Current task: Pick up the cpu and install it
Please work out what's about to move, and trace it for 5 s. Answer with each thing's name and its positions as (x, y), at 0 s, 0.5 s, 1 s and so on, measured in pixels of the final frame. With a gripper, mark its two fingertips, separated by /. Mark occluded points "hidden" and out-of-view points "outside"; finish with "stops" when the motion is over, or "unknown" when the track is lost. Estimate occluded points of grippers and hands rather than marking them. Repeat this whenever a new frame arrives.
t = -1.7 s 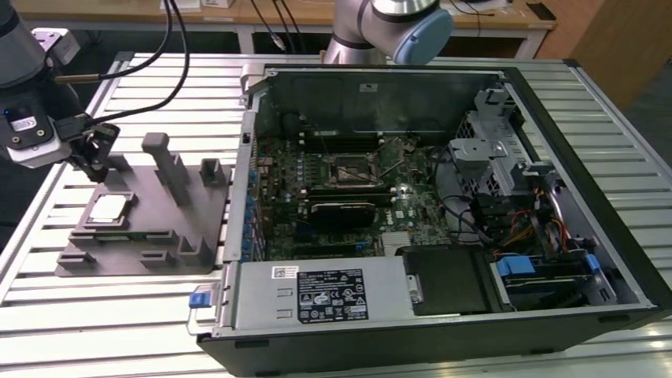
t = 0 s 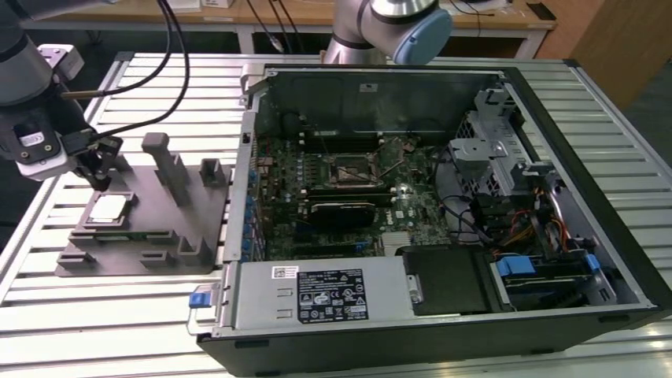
gripper: (108, 189)/(108, 189) (110, 192)/(109, 192) (110, 194)/(110, 194) (110, 196)/(110, 196) (110, 199)/(109, 199) (109, 201)/(109, 201) (110, 203)/(109, 203) (111, 205)/(110, 205) (111, 206)/(110, 206) (111, 206)/(110, 206) (117, 206)/(104, 206)

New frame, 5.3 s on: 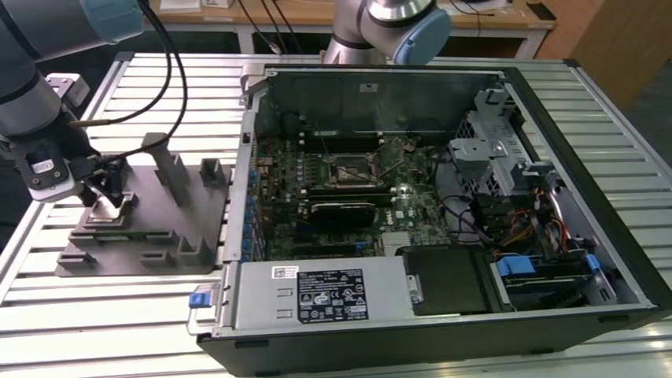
gripper: (120, 206)/(100, 205) (127, 205)/(92, 204) (131, 204)/(85, 203) (132, 205)/(86, 204) (133, 207)/(88, 206) (134, 208)/(89, 209) stops

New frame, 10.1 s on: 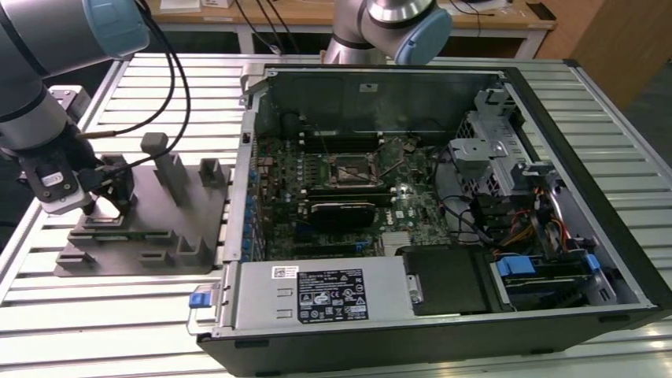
silver square CPU: (108, 208) (107, 206) (106, 205) (105, 204) (103, 202) (101, 199) (99, 196) (96, 192) (94, 189) (91, 185) (89, 182)
gripper: (128, 213)/(99, 213) (128, 213)/(99, 213) (128, 213)/(99, 213) (127, 211)/(98, 212) (125, 209)/(96, 210) (123, 206)/(94, 206) (121, 202)/(92, 202) (119, 198)/(89, 199) (116, 195)/(86, 195) (114, 192)/(83, 192) (112, 189)/(81, 189)

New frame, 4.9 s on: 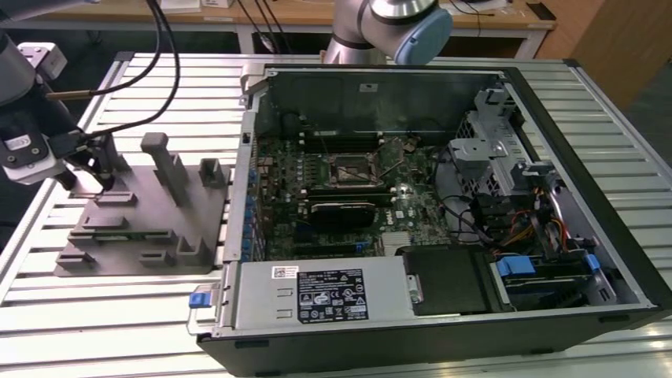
silver square CPU: (89, 183) (86, 180) (84, 178) (82, 175) (79, 173) (77, 169) (75, 166) (72, 163) (70, 160) (67, 158) (65, 156)
gripper: (112, 189)/(81, 189) (111, 187)/(79, 187) (109, 184)/(77, 185) (107, 182)/(75, 182) (105, 179)/(73, 179) (103, 176)/(70, 176) (101, 173)/(68, 173) (99, 170)/(66, 170) (97, 167)/(64, 167) (96, 165)/(62, 165) (94, 163)/(60, 163)

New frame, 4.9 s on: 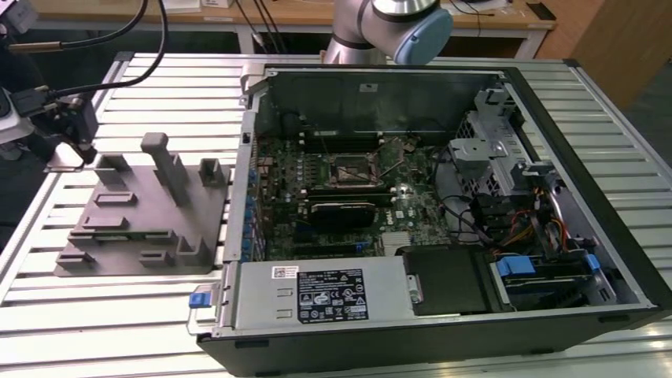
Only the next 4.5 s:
silver square CPU: (65, 156) (63, 153) (61, 150) (58, 148) (56, 146) (53, 143) (50, 140) (47, 137) (45, 134) (41, 129)
gripper: (94, 164)/(60, 164) (93, 161)/(58, 161) (91, 158)/(56, 158) (89, 156)/(54, 156) (87, 153)/(52, 153) (85, 151)/(49, 151) (83, 148)/(47, 148) (81, 145)/(45, 145) (78, 142)/(42, 142) (76, 138)/(39, 138)

